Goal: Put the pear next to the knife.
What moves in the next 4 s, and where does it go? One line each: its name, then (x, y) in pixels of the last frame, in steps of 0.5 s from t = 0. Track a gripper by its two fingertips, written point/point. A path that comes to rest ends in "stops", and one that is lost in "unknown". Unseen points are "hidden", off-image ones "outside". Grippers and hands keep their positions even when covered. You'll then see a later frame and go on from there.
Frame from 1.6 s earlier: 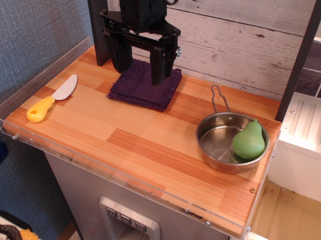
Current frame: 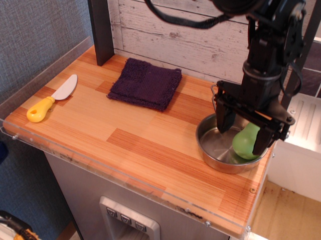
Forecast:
green pear: (249, 142) (242, 139) (233, 137) (208, 114) (154, 96) (79, 108) (60, 113) (58, 118) (66, 119)
black robot gripper: (223, 131)/(259, 153) (218, 135)/(253, 158) (213, 140)/(245, 161) (188, 120)/(220, 137) (135, 104)/(168, 118) (64, 116)/(92, 127) (46, 121)/(69, 131) (41, 125)/(65, 136) (37, 107)/(66, 118)

